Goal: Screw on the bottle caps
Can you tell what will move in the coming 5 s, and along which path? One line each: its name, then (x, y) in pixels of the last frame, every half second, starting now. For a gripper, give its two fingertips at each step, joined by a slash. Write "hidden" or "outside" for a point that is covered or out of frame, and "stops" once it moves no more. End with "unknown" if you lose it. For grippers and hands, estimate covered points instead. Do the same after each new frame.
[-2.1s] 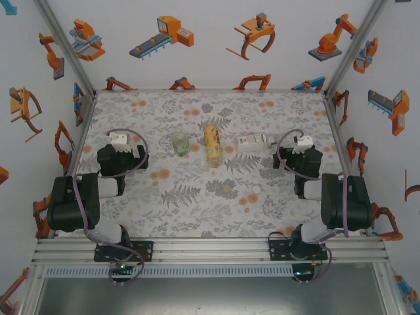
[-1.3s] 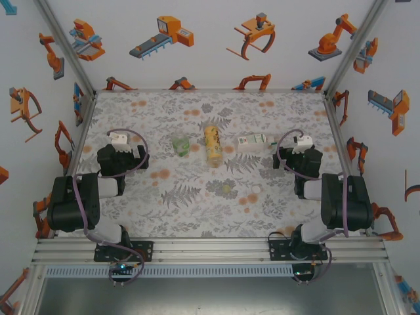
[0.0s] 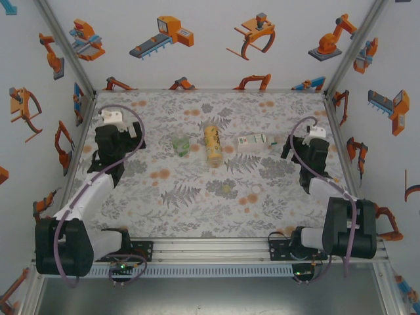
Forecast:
clear bottle with green neck label: (256, 142) (256, 142) (256, 142) (256, 142) (256, 142) (256, 142) (256, 142) (257, 143) (259, 144) (263, 137) (254, 120)
robot's left gripper: (115, 128)/(139, 126) (139, 112)/(163, 116) (136, 121)/(160, 129) (137, 126)/(160, 134) (140, 128)/(163, 135) (141, 128)/(163, 135) (141, 128)/(163, 135) (141, 128)/(163, 135) (141, 128)/(164, 135) (150, 123)/(171, 131) (172, 106)/(184, 120)
robot's right gripper: (290, 138)/(309, 142) (292, 132)/(306, 141) (275, 123)/(285, 143) (270, 128)/(275, 149) (268, 131)/(272, 150) (269, 136)/(272, 152) (267, 137)/(270, 151) (267, 139)/(269, 150) (269, 139)/(273, 151) (269, 119)/(277, 129) (255, 99)/(262, 103)

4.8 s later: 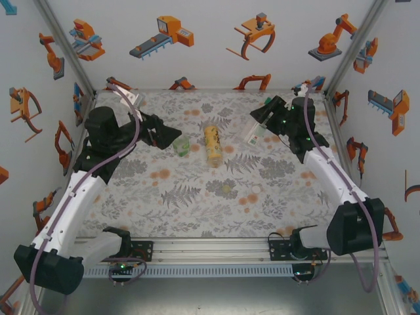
clear bottle with green neck label: (259, 125) (246, 112) (228, 127) (224, 129) (225, 130) (228, 131) (230, 131) (218, 126) (186, 119) (174, 126) (172, 129)
robot's left gripper: (160, 111)/(177, 120) (189, 112)/(195, 133) (205, 121)/(207, 146) (216, 124)/(216, 149) (227, 125)/(227, 148) (234, 126)/(233, 145) (236, 128)/(235, 144) (235, 129)/(234, 144) (188, 110)/(193, 124) (170, 119)/(176, 130) (171, 128)/(177, 139)
robot's right gripper: (261, 104)/(269, 111) (249, 96)/(253, 92) (233, 119)/(229, 104) (224, 124)/(220, 109) (231, 123)/(228, 107) (232, 126)/(229, 110) (234, 128)/(231, 111) (235, 134)/(232, 107) (229, 125)/(232, 107) (233, 138)/(245, 136) (248, 170)/(259, 171)

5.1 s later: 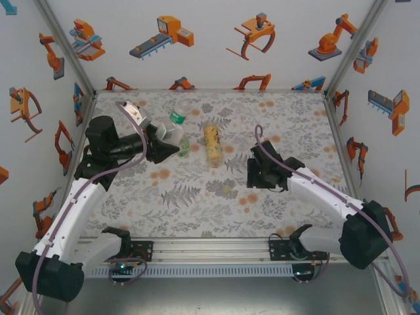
white bottle cap: (256, 189) (256, 189) (256, 189) (256, 189) (256, 189) (255, 188) (247, 182) (244, 179) stops
robot's right gripper: (249, 174)/(260, 175) (250, 178)/(263, 178) (250, 177)/(262, 177) (249, 176)/(261, 176) (248, 177)/(260, 177) (251, 178)/(255, 178) (244, 168)/(247, 169) (244, 166)/(250, 169) (243, 164)/(253, 168) (239, 166)/(250, 167) (239, 167)/(249, 167)

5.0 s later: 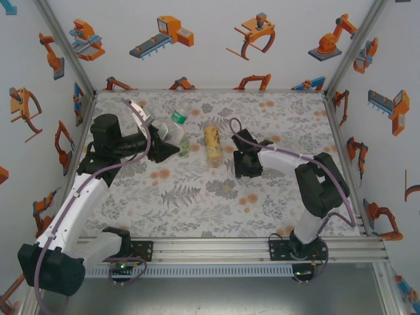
clear bottle with green neck label: (174, 129) (174, 129) (174, 129) (174, 129) (176, 131) (184, 141) (187, 154) (190, 169) (194, 173) stops
white bottle cap: (244, 179) (244, 179) (244, 179) (244, 179) (244, 179) hidden hidden (229, 159) (226, 165) (223, 167) (222, 168)
robot's left gripper: (171, 129)/(178, 139) (172, 129)/(178, 139) (172, 129)/(178, 139) (172, 129)/(178, 139) (172, 129)/(178, 139) (182, 140)/(187, 151) (186, 151)/(190, 165) (193, 165)/(194, 180) (195, 169)/(195, 184) stops
robot's right gripper: (239, 167)/(249, 167) (239, 168)/(248, 167) (239, 168)/(249, 167) (239, 168)/(249, 168) (240, 169)/(249, 168) (241, 154)/(251, 154) (228, 146)/(234, 140) (226, 158)/(227, 146) (222, 166)/(222, 153) (219, 168)/(218, 156) (218, 169)/(217, 157)

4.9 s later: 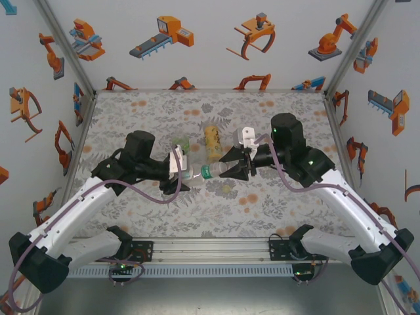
clear bottle with green neck label: (194, 173) (192, 173) (190, 170) (188, 166) (186, 163) (189, 162) (191, 164) stops
white bottle cap: (222, 168) (220, 168) (215, 162) (210, 156) (208, 152) (212, 154) (214, 157) stops
robot's left gripper: (195, 169)/(195, 184) (194, 168)/(194, 184) (192, 167)/(193, 181) (185, 161)/(189, 175) (182, 159)/(187, 172) (189, 157)/(193, 171) (191, 159)/(193, 174) (192, 161)/(194, 176) stops
robot's right gripper: (218, 169)/(217, 157) (217, 169)/(216, 156) (213, 157)/(215, 148) (211, 140)/(216, 143) (211, 136)/(215, 142) (212, 133)/(220, 136) (221, 143)/(228, 131) (222, 169)/(222, 146) (216, 165)/(215, 145) (215, 162)/(214, 146) (214, 160)/(213, 148)

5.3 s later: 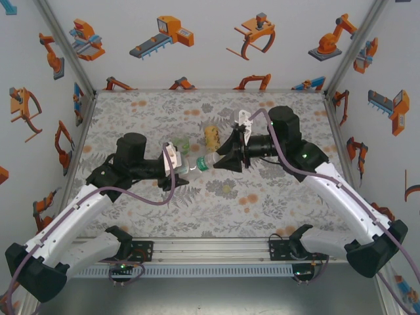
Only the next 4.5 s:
white bottle cap: (214, 159) (208, 154) (208, 153) (212, 156) (215, 159) (216, 161) (216, 161) (215, 161) (213, 158) (213, 156)
robot's left gripper: (191, 162)/(193, 177) (184, 158)/(188, 172) (183, 158)/(188, 172) (190, 159)/(193, 174) (193, 162)/(194, 177) (194, 163)/(195, 179) (195, 164)/(195, 179) (195, 164)/(196, 179) (192, 162)/(194, 177) (190, 160)/(193, 174)
robot's right gripper: (212, 156)/(213, 145) (208, 138)/(213, 140) (209, 137)/(213, 142) (212, 134)/(221, 133) (217, 157)/(220, 139) (217, 166)/(216, 145) (215, 164)/(214, 148) (215, 162)/(214, 149) (210, 145)/(214, 139) (213, 133)/(218, 135)

